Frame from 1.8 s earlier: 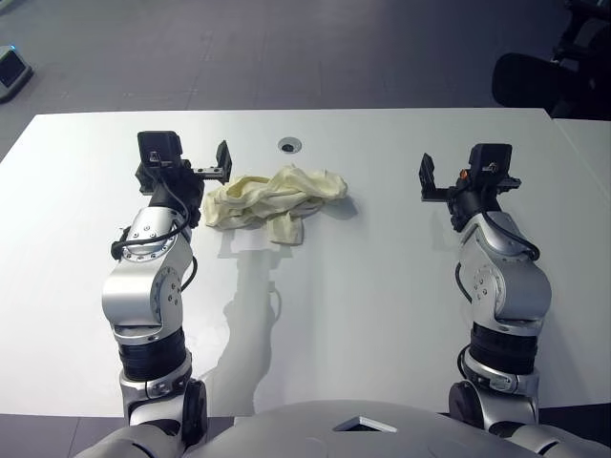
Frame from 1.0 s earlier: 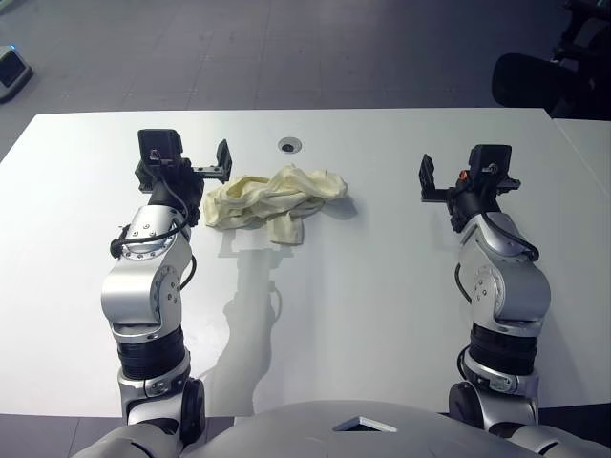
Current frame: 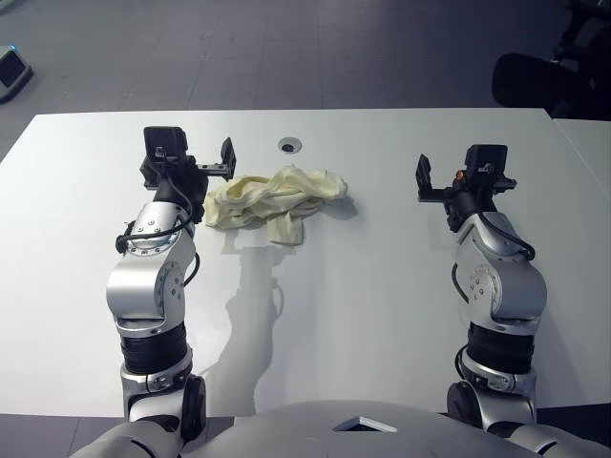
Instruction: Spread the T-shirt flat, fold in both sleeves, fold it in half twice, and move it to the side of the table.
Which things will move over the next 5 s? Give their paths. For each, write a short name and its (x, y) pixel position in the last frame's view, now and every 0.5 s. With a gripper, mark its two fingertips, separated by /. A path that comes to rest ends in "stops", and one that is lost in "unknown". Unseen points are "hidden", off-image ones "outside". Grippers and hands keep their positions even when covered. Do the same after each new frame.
pale yellow T-shirt: (274, 200) (279, 201) (291, 219) (303, 237) (313, 251) stops
left gripper: (229, 137)/(154, 141) (268, 193)/(232, 162) (265, 220)/(234, 183) (261, 247)/(236, 204) (258, 268)/(240, 224) (262, 265)/(252, 239) (266, 262)/(263, 255) (266, 263)/(265, 259) (265, 262)/(264, 258) (262, 253)/(260, 249) (257, 243)/(255, 238)
right gripper: (422, 155)/(493, 156) (420, 152)/(491, 154) (418, 156)/(489, 155) (415, 161)/(487, 156) (410, 165)/(479, 158) (390, 170)/(450, 158) (371, 175)/(421, 158) (334, 233)/(362, 204) (328, 252)/(341, 233) (343, 245)/(350, 234) (359, 236)/(361, 231)

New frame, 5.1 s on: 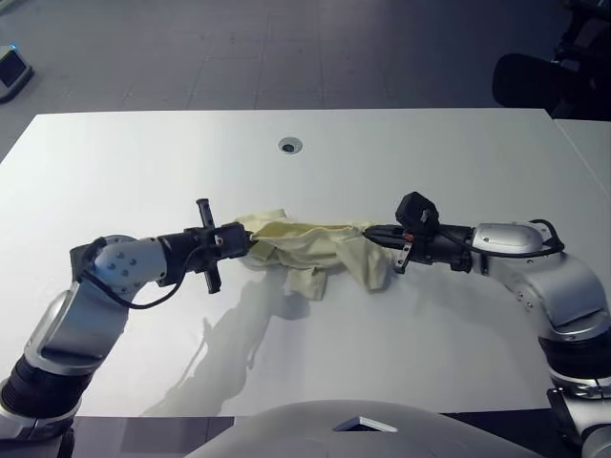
pale yellow T-shirt: (315, 249) (314, 221) (316, 157) (332, 94) (335, 65) (321, 128) (318, 254) (320, 291) (320, 291) (313, 290) (311, 290)
left gripper: (256, 240)/(254, 236) (243, 193)/(241, 188) (261, 103)/(258, 96) outside (276, 8)/(274, 2) (260, 76)/(256, 71) (254, 292)/(254, 287) (264, 309)/(277, 274) (303, 199)/(291, 148) (273, 212)/(250, 169) (266, 220)/(239, 179)
right gripper: (363, 235)/(364, 231) (373, 163)/(375, 158) (379, 74)/(381, 70) outside outside (385, 78)/(387, 72) (376, 291)/(374, 285) (377, 259)/(375, 231) (361, 195)/(379, 159) (362, 218)/(376, 176) (370, 214)/(388, 169)

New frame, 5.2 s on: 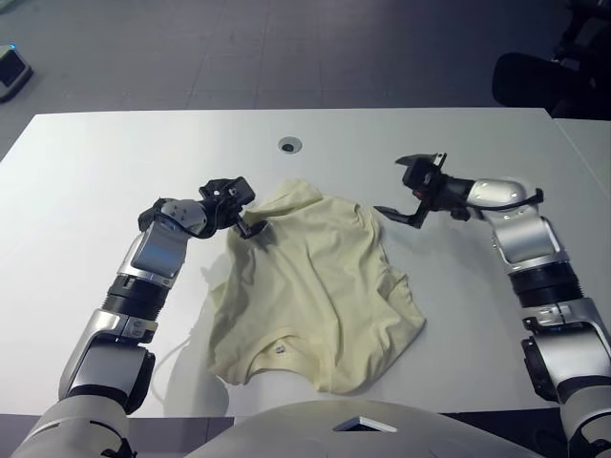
pale yellow T-shirt: (310, 290) (310, 290) (309, 290) (307, 290) (305, 290) (305, 290) (305, 290) (306, 287) (306, 287) (303, 281) (298, 270)
left gripper: (267, 222)/(241, 180) (306, 244)/(285, 199) (329, 257)/(314, 210) (328, 261)/(317, 213) (327, 265)/(318, 217) (327, 266)/(318, 217) (327, 266)/(318, 218) (323, 251)/(308, 203) (318, 226)/(297, 181) (304, 205)/(279, 165) (270, 185)/(232, 154)
right gripper: (374, 207)/(395, 161) (372, 224)/(386, 177) (362, 231)/(371, 181) (354, 211)/(370, 166) (358, 193)/(387, 155) (353, 196)/(377, 153) (348, 198)/(368, 152) (364, 165)/(402, 131) (342, 193)/(376, 160) (344, 204)/(377, 174) (344, 204)/(376, 174)

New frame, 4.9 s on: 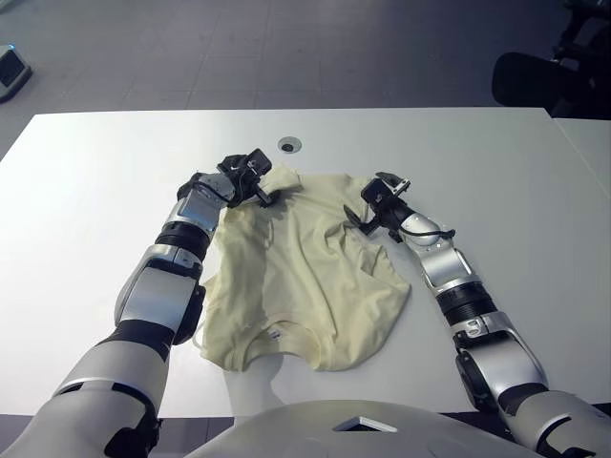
pale yellow T-shirt: (298, 270) (297, 268) (297, 268) (297, 268) (305, 267) (311, 265) (308, 264) (310, 262) stops
left gripper: (281, 192)/(246, 157) (227, 157)/(177, 139) (265, 146)/(214, 124) (265, 169)/(223, 146) (240, 177)/(194, 157) (264, 147)/(212, 132) (274, 181)/(234, 159) (265, 163)/(214, 147) (257, 144)/(195, 135) (232, 260)/(187, 244) (222, 281)/(180, 259)
right gripper: (344, 204)/(376, 174) (344, 205)/(376, 174) (363, 165)/(403, 132) (353, 184)/(387, 151) (373, 186)/(404, 151) (383, 184)/(416, 151) (373, 186)/(405, 151) (387, 178)/(424, 143) (401, 171)/(444, 135) (409, 277)/(446, 242) (401, 301)/(437, 260)

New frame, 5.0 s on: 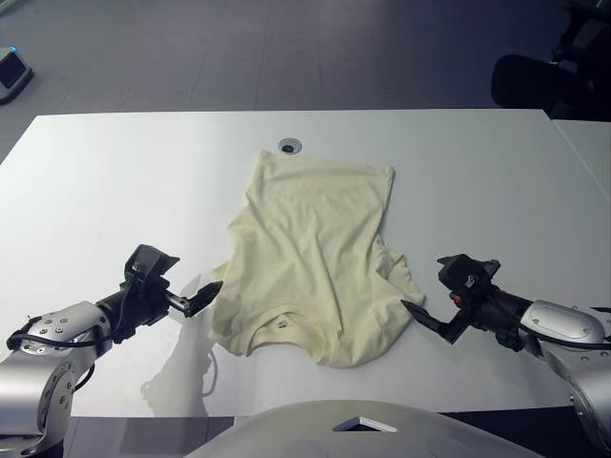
pale yellow T-shirt: (311, 260) (311, 260) (321, 265) (337, 273) (349, 280) (349, 280) (346, 282) (343, 295) (338, 293) stops
left gripper: (222, 281)/(180, 259) (227, 277)/(183, 257) (232, 281)/(188, 260) (238, 288)/(194, 267) (247, 297)/(205, 275) (260, 300)/(220, 277) (238, 302)/(194, 275) (212, 309)/(164, 281) (208, 284)/(154, 272) (221, 296)/(177, 290) (225, 297)/(201, 296)
right gripper: (401, 301)/(437, 260) (427, 303)/(462, 263) (438, 303)/(474, 263) (440, 302)/(475, 261) (440, 301)/(475, 259) (438, 298)/(472, 256) (438, 305)/(473, 263) (450, 315)/(490, 278) (458, 264)/(515, 242) (451, 233)/(516, 222) (447, 225)/(511, 212)

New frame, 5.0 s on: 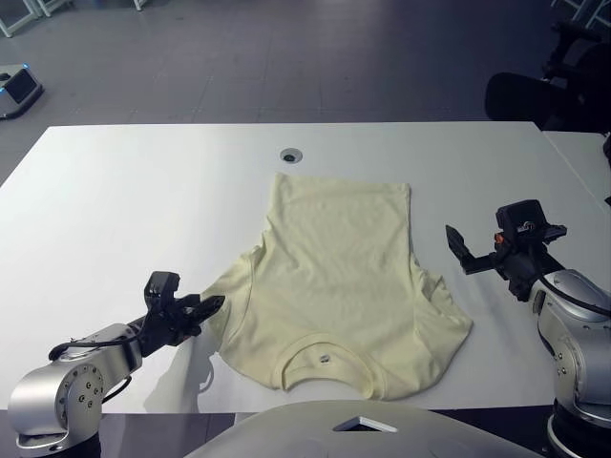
pale yellow T-shirt: (338, 293) (331, 291) (313, 285) (309, 282) (315, 281) (316, 281) (317, 281) (317, 281) (317, 281) (328, 277) (341, 271)
left gripper: (225, 297)/(201, 296) (209, 292)/(204, 290) (189, 277)/(185, 274) (200, 256)/(196, 253) (248, 274)/(244, 271) (245, 266)/(221, 265) (228, 251)/(179, 251) (214, 239)/(146, 240) (216, 239)/(148, 240) (219, 242)/(151, 243) (222, 244)/(154, 246)
right gripper: (447, 225)/(511, 212) (446, 226)/(509, 212) (447, 225)/(510, 212) (450, 243)/(519, 237) (446, 236)/(513, 229) (431, 263)/(487, 258) (413, 299)/(458, 298) (400, 330)/(431, 331) (406, 338)/(412, 335) (406, 316)/(407, 313) (404, 287)/(405, 284)

